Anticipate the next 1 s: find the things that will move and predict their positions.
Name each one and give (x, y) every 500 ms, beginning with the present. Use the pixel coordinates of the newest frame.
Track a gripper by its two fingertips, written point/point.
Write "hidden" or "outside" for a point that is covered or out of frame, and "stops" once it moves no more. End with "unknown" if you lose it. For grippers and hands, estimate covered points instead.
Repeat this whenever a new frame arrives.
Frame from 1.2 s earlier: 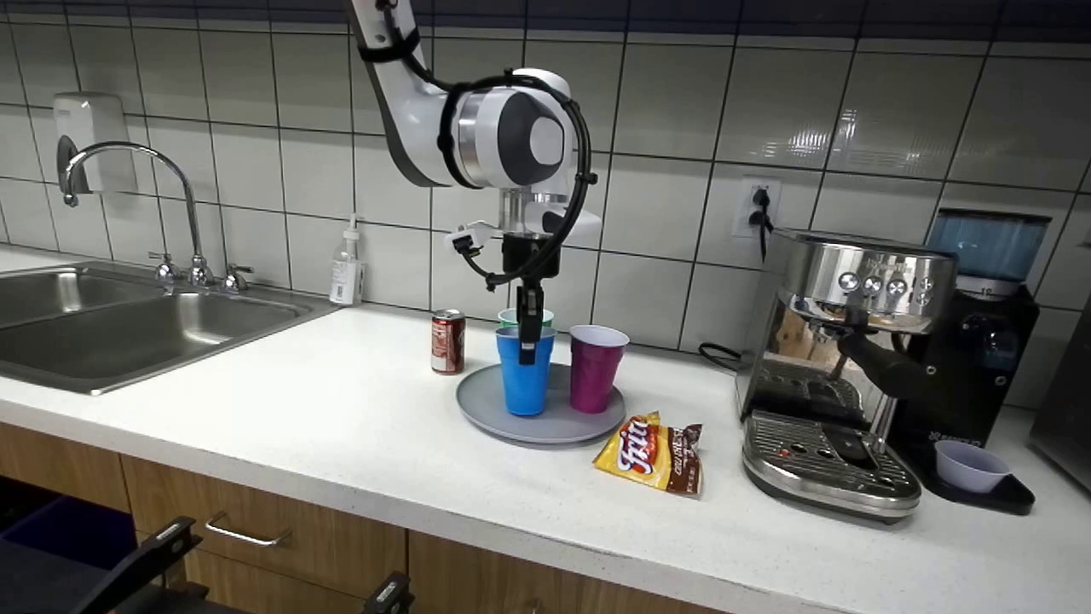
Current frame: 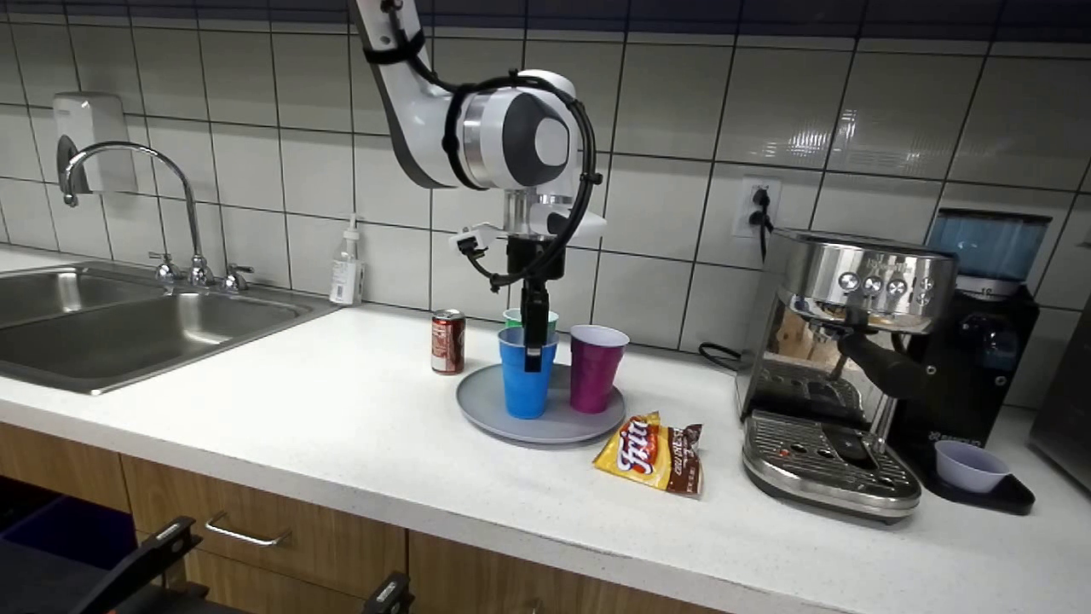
gripper: (534, 372)/(529, 356) (537, 366)/(531, 344) (525, 349)/(519, 325)

